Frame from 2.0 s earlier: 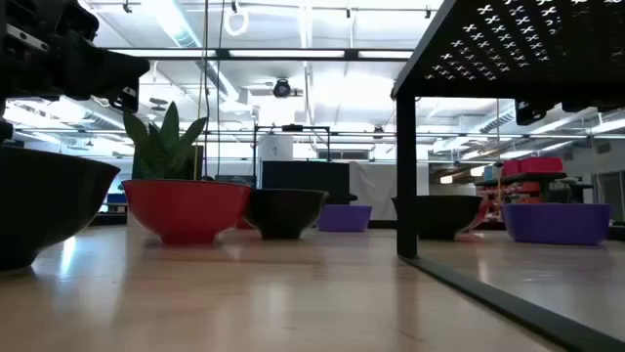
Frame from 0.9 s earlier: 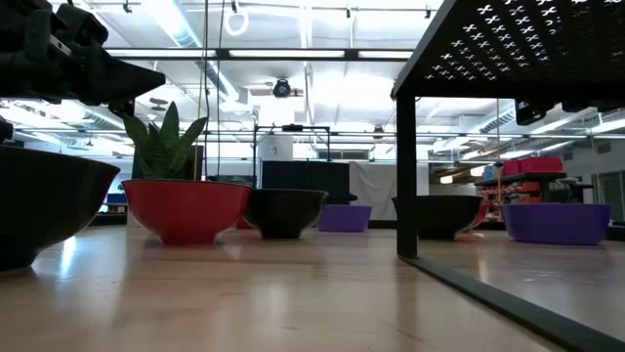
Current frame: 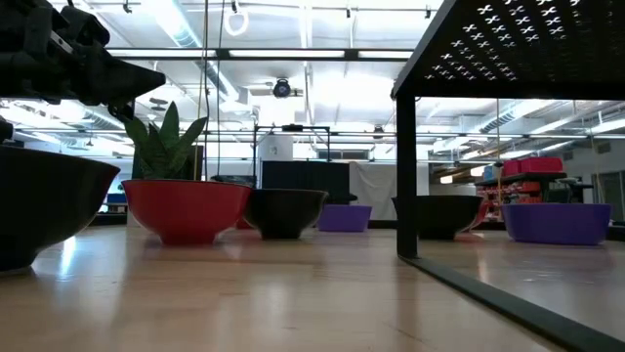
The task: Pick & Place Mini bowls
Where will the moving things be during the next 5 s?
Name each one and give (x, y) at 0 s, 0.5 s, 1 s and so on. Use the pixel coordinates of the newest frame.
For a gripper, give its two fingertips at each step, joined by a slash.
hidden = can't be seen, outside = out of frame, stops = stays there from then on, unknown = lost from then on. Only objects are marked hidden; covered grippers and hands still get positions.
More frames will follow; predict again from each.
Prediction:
red bowl: (459, 216) (459, 216) (459, 216) (459, 216) (459, 216) (459, 216) (459, 216) (463, 215) (466, 208) (469, 201) hidden
robot's right gripper: (503, 52)/(500, 54) outside (413, 85)/(414, 86) (438, 152)/(442, 153) (446, 191)/(451, 188) (455, 213)/(461, 207) (459, 217)/(461, 212) (460, 214)/(460, 214) (463, 209)/(463, 209) (464, 161)/(464, 161) outside

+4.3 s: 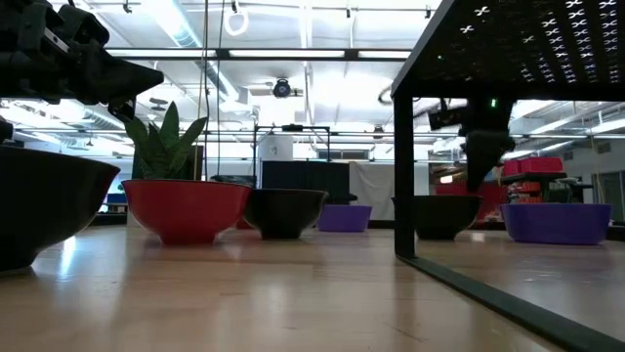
robot's right gripper: (469, 193)/(469, 193) (491, 84)/(491, 84) outside outside outside outside outside outside outside outside outside

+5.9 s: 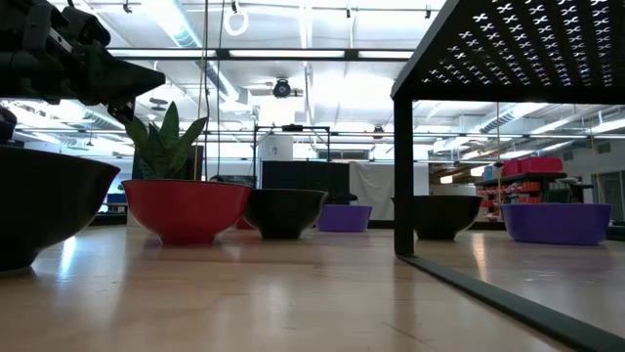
purple bowl: hidden hidden hidden hidden hidden hidden hidden hidden (281, 110) (294, 91) (299, 90)
robot's left gripper: (163, 80)/(163, 79) (167, 81)/(167, 81) (165, 130)/(166, 129) (160, 184)/(151, 189) (167, 191)/(159, 195) (169, 201)/(161, 207) (168, 210)/(165, 212) (202, 152)/(201, 152) (252, 89)/(252, 88) (270, 67)/(269, 66) (275, 63)/(273, 62)
robot's right gripper: outside (284, 23)/(287, 25) (314, 68)/(316, 69) (326, 95)/(327, 95) (327, 100)/(329, 101) (326, 99)/(328, 100) (327, 100)/(328, 100) (313, 79)/(313, 80) (322, 41)/(310, 52) (333, 70)/(319, 76) (337, 75)/(332, 76)

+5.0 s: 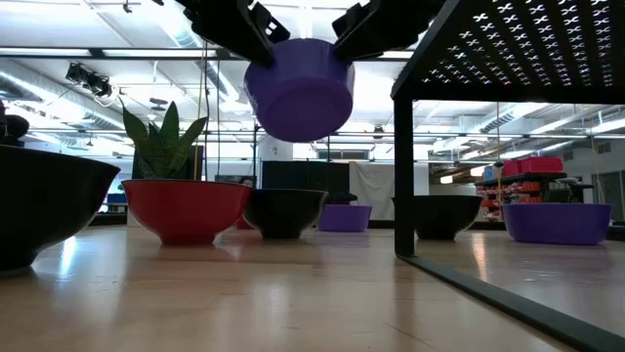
purple bowl: (299, 90) (306, 91) (326, 70) (371, 0) hidden hidden hidden hidden hidden hidden hidden
robot's left gripper: (274, 64)/(272, 63) (295, 51)/(286, 45) outside (251, 31)/(247, 22) (251, 37)/(247, 28) (251, 37)/(248, 27) (251, 37)/(247, 28) (248, 40)/(246, 29) (243, 46)/(241, 34) (243, 46)/(241, 34) (234, 55)/(232, 47)
robot's right gripper: (337, 73)/(331, 75) (332, 88)/(332, 88) (343, 82)/(343, 82) outside outside outside outside outside outside outside (423, 29)/(422, 30)

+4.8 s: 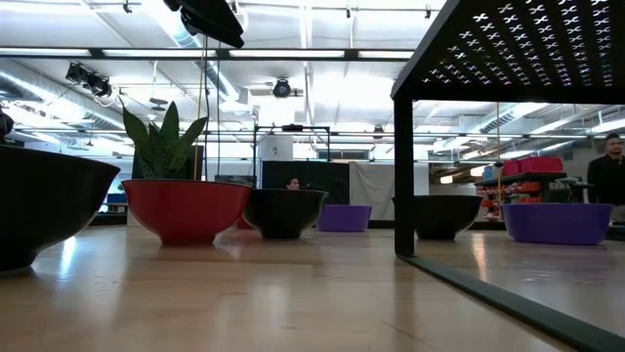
black bowl: (18, 204) (18, 204) (18, 204) (18, 204) (18, 204) (18, 204) (18, 204) (8, 192) (35, 47) (111, 55) (186, 63)
robot's left gripper: (242, 47)/(240, 35) (220, 107)/(221, 104) (150, 163)/(156, 159) (79, 172)/(86, 160) (20, 129)/(18, 90) outside outside outside (12, 73)/(12, 71) (183, 38)/(183, 37) (226, 83)/(227, 82)
robot's right gripper: (519, 13)/(517, 15) (300, 24)/(300, 25) (307, 94)/(308, 94) (317, 100)/(318, 101) (317, 96)/(317, 97) (317, 96)/(317, 97) (316, 95)/(317, 96) (316, 95)/(317, 96) (298, 29)/(298, 30) outside (288, 10)/(272, 8)

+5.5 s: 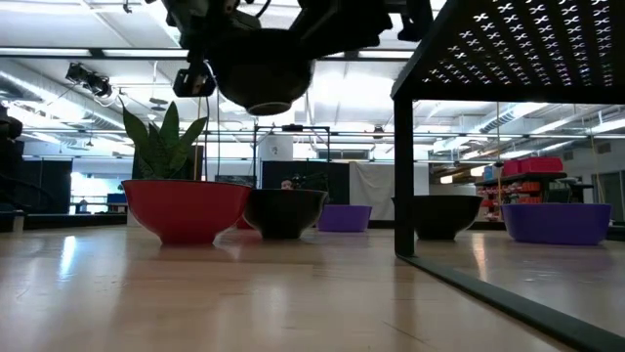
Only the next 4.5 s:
black bowl: (262, 70) (269, 77) (276, 82) (337, 6) (387, 5) (437, 5) (468, 6) (471, 5) (476, 0) (488, 0)
robot's left gripper: (244, 90)/(245, 88) (257, 82)/(259, 77) (275, 74)/(279, 53) (250, 83)/(255, 75) (254, 105)/(259, 96) stops
robot's right gripper: (295, 75)/(282, 70) (291, 89)/(290, 88) (297, 89)/(297, 89) outside outside outside outside outside outside outside

